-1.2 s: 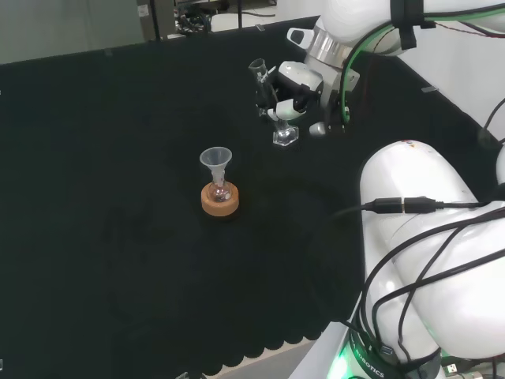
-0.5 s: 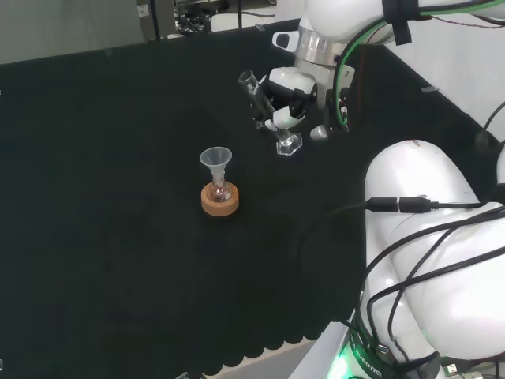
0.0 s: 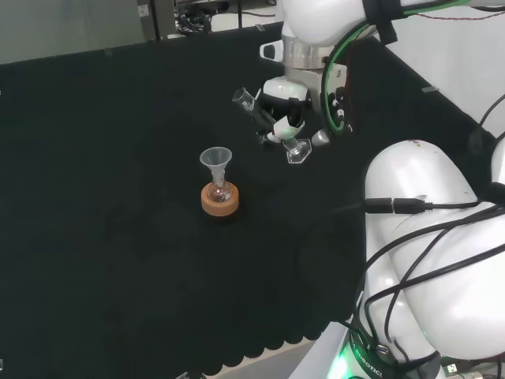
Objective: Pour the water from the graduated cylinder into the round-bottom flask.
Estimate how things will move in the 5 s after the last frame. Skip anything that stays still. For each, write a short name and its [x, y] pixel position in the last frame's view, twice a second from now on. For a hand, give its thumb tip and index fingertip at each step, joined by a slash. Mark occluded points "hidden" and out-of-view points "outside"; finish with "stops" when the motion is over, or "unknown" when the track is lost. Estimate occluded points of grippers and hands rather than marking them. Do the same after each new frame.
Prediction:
clear glass graduated cylinder: [271, 125] [268, 135] [267, 140] [266, 142] [266, 144] [267, 145] [269, 144] [272, 142] [273, 140] stops
white and black robot hand: [270, 137]/[261, 138] [267, 146]/[260, 149] [266, 151]/[260, 155] [266, 153]/[260, 158] [265, 156]/[261, 161] [266, 157]/[262, 162] [267, 157]/[265, 161] [270, 156]/[267, 160] [271, 155]/[269, 159] stops

